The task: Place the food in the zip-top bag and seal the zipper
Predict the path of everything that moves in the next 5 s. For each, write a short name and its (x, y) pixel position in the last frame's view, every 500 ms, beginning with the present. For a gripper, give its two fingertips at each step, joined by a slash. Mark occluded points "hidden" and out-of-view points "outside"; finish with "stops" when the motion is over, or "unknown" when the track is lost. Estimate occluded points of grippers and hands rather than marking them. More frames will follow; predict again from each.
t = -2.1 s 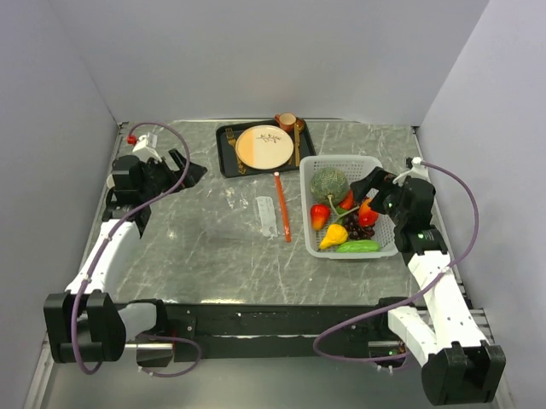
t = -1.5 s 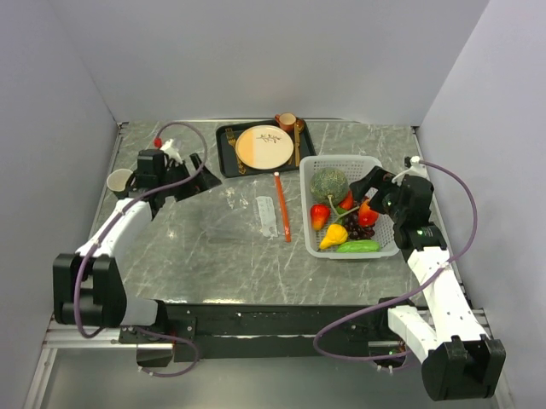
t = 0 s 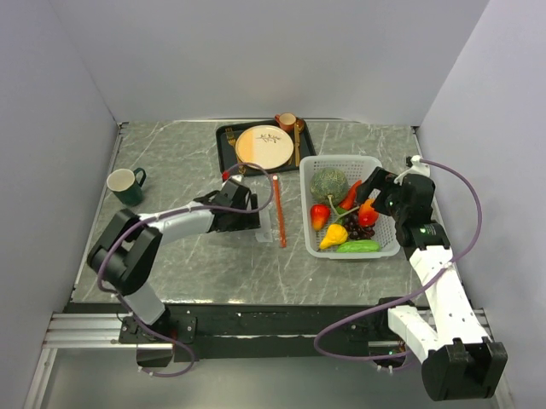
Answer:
clear zip-top bag with orange zipper: (242, 214) (234, 221) (234, 221) (234, 221) (234, 221) (234, 220) (234, 217) (234, 205) stops
robot's left gripper: (233, 227)/(258, 224) (223, 212)/(251, 208) (257, 211)/(281, 211) (264, 215)/(277, 215) (266, 218)/(272, 218) (268, 216)/(273, 216) (267, 216)/(267, 216) (260, 200)/(260, 200) (258, 203)/(258, 203) stops
robot's right gripper: (358, 187)/(383, 197) (358, 188)/(383, 198) (361, 188)/(387, 198) (364, 186)/(389, 197) (363, 186)/(389, 197) (363, 186)/(388, 197) (361, 187)/(387, 197) (341, 196)/(345, 198) (287, 211)/(294, 212) (262, 207)/(271, 209) (261, 208)/(262, 209)

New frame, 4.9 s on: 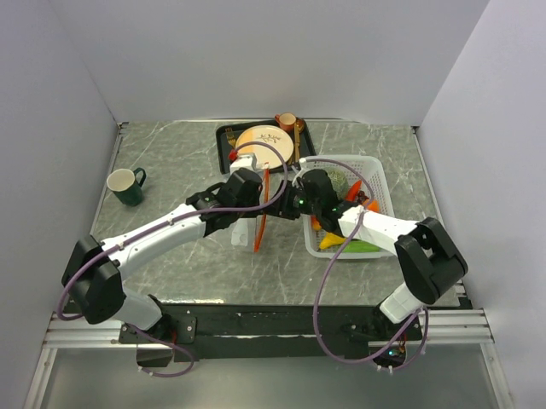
clear zip-top bag with orange zipper: (234, 207) (231, 203) (228, 200) (226, 201) (227, 200) stops
green netted melon: (329, 186) (329, 186) (329, 186) (329, 186) (329, 186) (329, 185) (329, 185) (331, 182) (337, 175) (336, 177) (335, 180)
red-orange tapered fruit: (319, 216) (319, 216) (319, 216) (319, 216) (319, 216) (319, 216) (319, 216) (319, 211) (320, 199) (319, 203) (318, 208)
robot's left gripper: (258, 204)/(258, 204) (239, 193)/(239, 193) (220, 177)/(220, 177) (232, 189)/(232, 189) (239, 188)/(239, 188) stops
robot's right gripper: (261, 210)/(265, 211) (261, 198)/(261, 198) (265, 206)/(265, 206) (259, 193)/(272, 195) (323, 190)/(338, 194) (333, 208)/(344, 210) (332, 209)/(343, 208) (332, 208)/(337, 208) (336, 194)/(337, 194) (340, 196)/(341, 196) (340, 192)/(341, 192)

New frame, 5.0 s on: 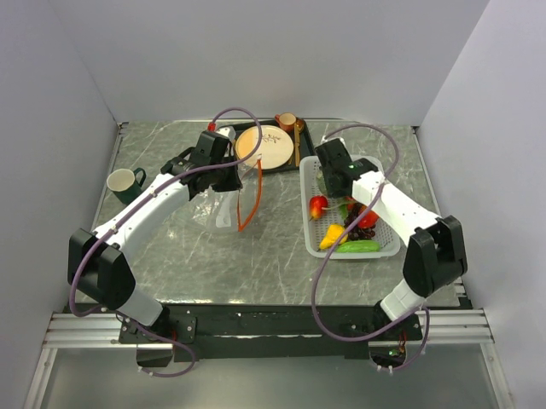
green netted melon: (335, 180) (334, 189) (334, 188) (334, 188) (335, 187) (336, 187) (334, 185) (333, 169) (283, 184) (265, 186) (256, 197)
red-orange tapered fruit: (317, 207) (320, 221) (318, 221) (319, 217) stops
orange carrot with green leaves: (350, 203) (341, 214) (341, 213) (339, 215) (338, 216) (337, 217) (339, 216) (337, 208) stops
robot's right gripper: (340, 192)/(341, 192) (321, 197)/(331, 197) (315, 199)/(325, 199) (314, 202)/(323, 205) (314, 193)/(321, 198) (320, 195)/(327, 201) (327, 198)/(329, 200) (334, 185)/(334, 185) (295, 200)/(295, 200) (274, 202)/(275, 202) (269, 209)/(269, 209)

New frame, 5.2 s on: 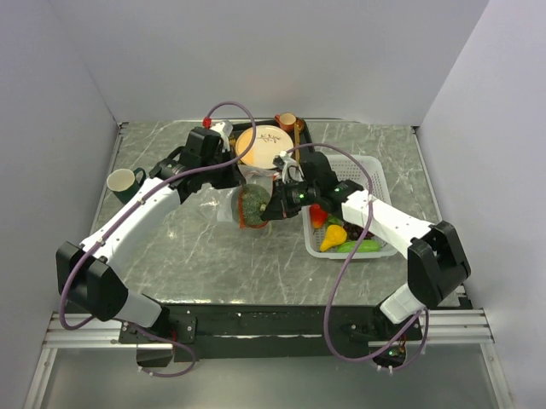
clear zip-top bag with orange zipper: (236, 196) (241, 199) (250, 199) (252, 199) (253, 200) (248, 203) (247, 207) (247, 206) (243, 195) (229, 176) (236, 190)
green netted melon: (252, 203) (253, 199) (256, 191) (255, 190) (250, 199) (237, 214) (233, 219) (233, 219) (232, 207) (225, 183) (229, 199)
robot's left gripper: (245, 180)/(245, 180) (248, 189)/(248, 189) (249, 197)/(249, 197) (248, 197)/(248, 197) (248, 189)/(248, 189) (250, 184)/(250, 184) (245, 180)/(245, 180) (245, 179)/(245, 179) (221, 162)/(221, 162) (210, 162)/(210, 162) (224, 173)/(224, 173)
robot's right gripper: (263, 217)/(263, 217) (259, 208)/(259, 208) (262, 196)/(262, 197) (262, 196)/(262, 196) (266, 202)/(266, 202) (242, 183)/(250, 184) (267, 175)/(286, 174) (278, 190)/(296, 194) (267, 179)/(267, 179) (246, 179)/(246, 179) (269, 185)/(285, 188)

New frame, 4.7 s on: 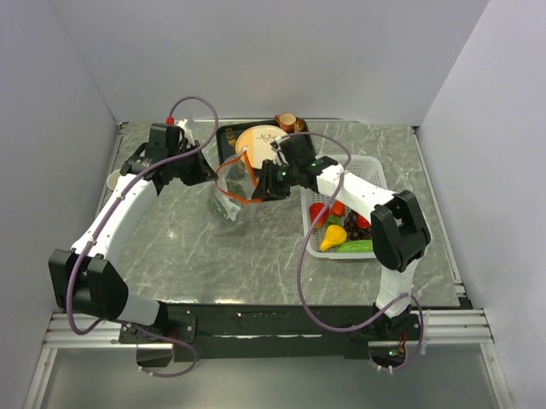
red-orange tapered fruit: (319, 215) (319, 215) (319, 215) (319, 215) (318, 208) (317, 197) stops
yellow pear: (334, 237) (334, 237) (334, 237) (334, 237) (329, 230) (321, 218) stops
robot's left gripper: (217, 176)/(217, 176) (232, 170)/(232, 170) (242, 175)/(242, 175) stops
robot's right gripper: (252, 198)/(259, 199) (310, 163)/(329, 170) (345, 203)/(369, 211) (342, 223)/(360, 229) (324, 228)/(338, 234) (320, 208)/(336, 213) (341, 206)/(361, 214) (340, 203)/(359, 212) (330, 193)/(349, 201) (337, 219)/(358, 227) (315, 189)/(333, 196)

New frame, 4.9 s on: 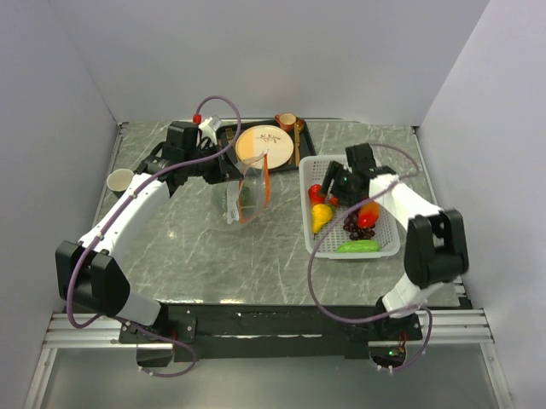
red-orange tapered fruit: (317, 196) (317, 196) (319, 195) (318, 171) (291, 175) (263, 179) (243, 189) (242, 202) (245, 203) stops
yellow pear: (321, 217) (321, 217) (324, 221) (328, 225) stops
robot's left gripper: (243, 177)/(243, 177) (244, 177)/(244, 177) (244, 178)/(244, 178) (244, 179)/(244, 179) (244, 179)/(244, 179) (242, 172)/(242, 172) (238, 167)/(238, 167) (236, 167)/(236, 167) (235, 167)/(235, 167) (237, 171)/(237, 171) (237, 171)/(237, 171)
robot's right gripper: (318, 195)/(335, 203) (311, 190)/(329, 196) (309, 195)/(323, 199) (311, 168)/(326, 173) (265, 174)/(279, 177) (246, 185)/(260, 188) (230, 190)/(244, 191) (227, 209)/(245, 206) (247, 194)/(264, 192) (248, 197)/(261, 196) (262, 188)/(281, 187)

